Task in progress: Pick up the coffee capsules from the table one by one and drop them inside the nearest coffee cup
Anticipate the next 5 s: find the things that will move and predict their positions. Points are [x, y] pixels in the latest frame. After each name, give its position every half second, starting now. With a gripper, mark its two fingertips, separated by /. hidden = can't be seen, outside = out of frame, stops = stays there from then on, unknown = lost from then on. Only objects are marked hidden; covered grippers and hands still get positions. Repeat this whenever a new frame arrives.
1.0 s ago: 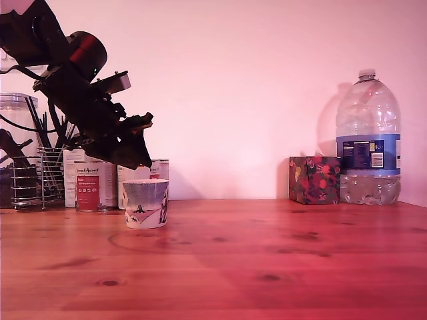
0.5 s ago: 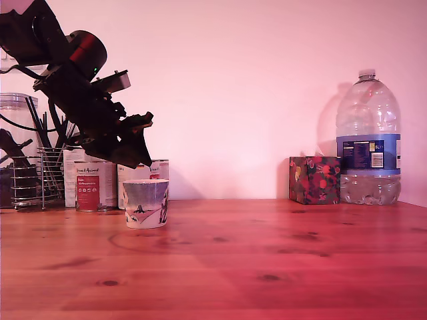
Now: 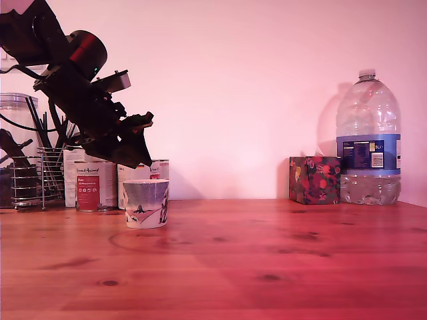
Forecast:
black coffee capsule: [141, 159] [143, 156] [151, 142] [157, 141] [159, 148] [157, 159] [155, 166] hidden hidden hidden hidden
gripper: [138, 169]/[150, 166] [138, 169]/[150, 166] [150, 148]/[162, 146] [151, 149]/[163, 147] [157, 155]/[169, 153] [154, 171]/[165, 169] [153, 175]/[165, 173] [148, 175]/[168, 171] [146, 171]/[171, 167] [152, 139]/[155, 139] [122, 123]/[124, 123]

